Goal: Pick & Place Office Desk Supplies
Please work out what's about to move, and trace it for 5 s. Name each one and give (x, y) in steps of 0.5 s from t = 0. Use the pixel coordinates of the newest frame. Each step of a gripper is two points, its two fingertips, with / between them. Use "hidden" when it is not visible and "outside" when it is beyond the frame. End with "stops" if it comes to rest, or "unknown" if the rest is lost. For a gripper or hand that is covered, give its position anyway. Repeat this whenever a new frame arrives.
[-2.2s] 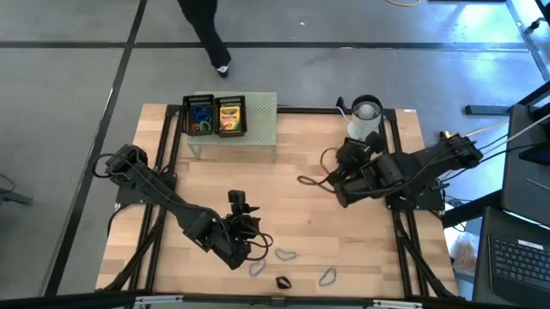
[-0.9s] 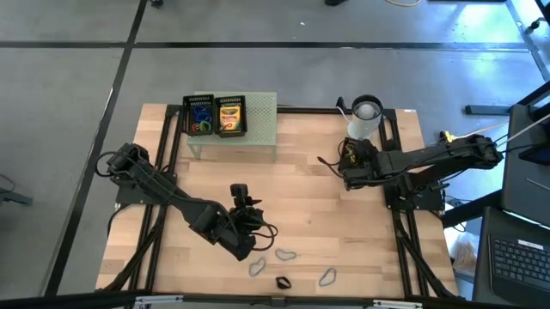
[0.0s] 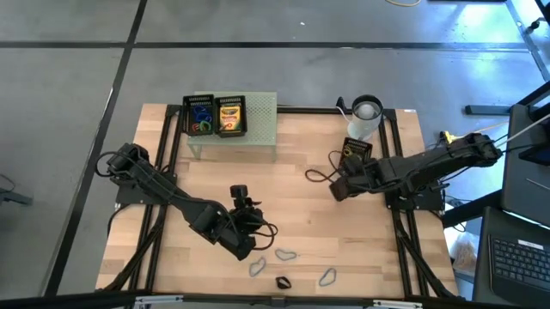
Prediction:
light blue hair tie: (327, 276) (327, 276) (327, 276) (327, 276) (327, 277) (315, 270) (304, 248) (300, 220) (296, 193) hidden hidden
robot's left gripper: (261, 202)/(262, 212) (256, 220)/(255, 232) stops
robot's right gripper: (341, 180)/(350, 174) (317, 232)/(321, 223) (334, 278)/(331, 266) (332, 274)/(329, 262) (332, 271)/(331, 268) (320, 265)/(320, 265) (287, 232)/(287, 232) (272, 201)/(272, 201) (284, 183)/(284, 183) (321, 164)/(322, 164) (345, 154)/(345, 154)

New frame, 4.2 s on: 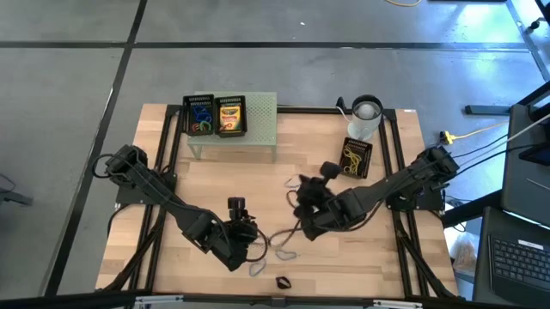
robot's left gripper: (255, 219)/(255, 231) (255, 219)/(255, 231) (255, 219)/(255, 231) (256, 217)/(256, 230) (256, 217)/(256, 230) (258, 213)/(259, 225) (252, 235)/(251, 249) (259, 257)/(253, 271) (258, 260)/(251, 273) (254, 268)/(245, 278) (250, 271)/(246, 276)
robot's right gripper: (299, 175)/(299, 175) (331, 158)/(331, 158) (359, 151)/(360, 151) (357, 157)/(357, 157) (359, 160)/(361, 158) (354, 164)/(364, 155) (348, 164)/(359, 157) (339, 163)/(349, 156) (331, 157)/(342, 150) stops

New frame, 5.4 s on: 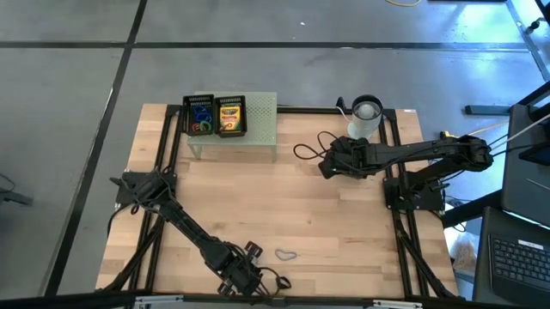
light blue hair tie: (256, 266) (268, 245) (269, 235) (279, 241) (286, 244) (288, 240) (290, 236) (294, 239) stops
robot's left gripper: (250, 271)/(250, 272) (269, 257)/(269, 257) (274, 234)/(275, 234) (281, 245)/(281, 245) (298, 251)/(298, 251) (301, 245)/(301, 245) stops
robot's right gripper: (331, 156)/(341, 150) (316, 162)/(325, 154) (301, 182)/(306, 172) (298, 231)/(292, 215) (299, 245)/(291, 228) (295, 256)/(287, 239) (291, 249)/(285, 232) (290, 247)/(285, 230) (290, 247)/(285, 230) (288, 243)/(284, 226) (288, 242)/(285, 225)

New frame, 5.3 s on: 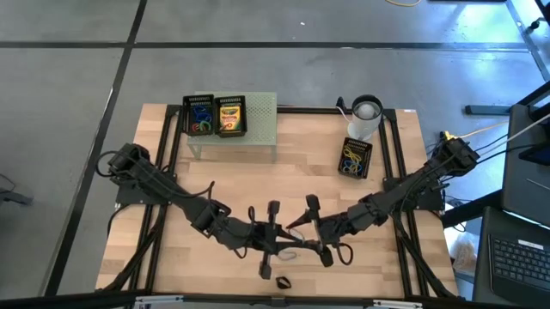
light blue hair tie: (296, 236) (298, 236) (299, 236) (302, 235) (308, 211) hidden hidden hidden hidden hidden (352, 160)
robot's left gripper: (303, 243)/(303, 243) (306, 238)/(306, 238) (306, 238)/(306, 238) (306, 237)/(306, 239) (299, 224)/(299, 238) (290, 220)/(291, 233) (284, 219)/(285, 230) (281, 218)/(282, 229) (281, 218)/(282, 229) (281, 219)/(282, 230) (277, 239)/(276, 251)
robot's right gripper: (290, 245)/(286, 228) (290, 246)/(286, 229) (289, 242)/(287, 233) (288, 237)/(288, 237) (297, 215)/(297, 215) (327, 170)/(327, 170) (346, 154)/(346, 154) (353, 156)/(353, 155) (352, 156)/(357, 154) (348, 159)/(360, 154) (338, 183)/(347, 176)

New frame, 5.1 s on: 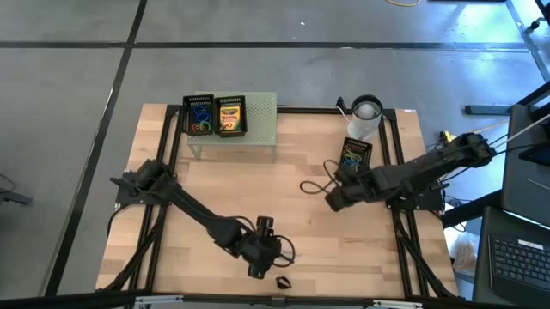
light blue hair tie: (285, 254) (285, 254) (286, 245) (286, 237) (291, 231) (298, 225) (305, 221) (307, 222) (310, 221) (313, 210) (322, 180)
robot's left gripper: (276, 241)/(274, 254) (282, 243)/(277, 257) (278, 250)/(276, 256) (280, 245)/(280, 245) (284, 214)/(284, 215) (291, 224)/(291, 224) (299, 228)/(299, 228) (299, 229)/(299, 229) (298, 229)/(298, 229) (295, 220)/(296, 227) (283, 205)/(287, 216)
robot's right gripper: (335, 189)/(343, 182) (325, 201)/(333, 194) (324, 201)/(331, 193) (322, 201)/(328, 193) (308, 211)/(312, 199) (294, 230)/(294, 215) (295, 236)/(294, 221) (295, 234)/(294, 220) (294, 227)/(294, 226) (294, 213)/(294, 213) (318, 177)/(318, 177)

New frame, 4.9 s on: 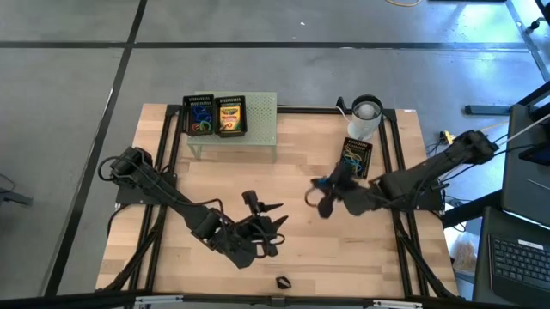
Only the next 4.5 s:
light blue hair tie: (322, 180) hidden hidden hidden hidden hidden (351, 165) stops
robot's left gripper: (284, 205)/(288, 216) (283, 205)/(286, 215) (281, 205)/(285, 216) (282, 209)/(285, 220) (282, 213)/(285, 224) (272, 244)/(270, 256) (266, 254)/(264, 266) stops
robot's right gripper: (310, 182)/(310, 182) (354, 164)/(354, 164) (356, 159)/(357, 159) (354, 160)/(359, 158) (350, 164)/(363, 158) (323, 189)/(331, 182) (294, 247)/(295, 235) (294, 285)/(290, 272) (288, 289)/(285, 276) (287, 288)/(284, 275)

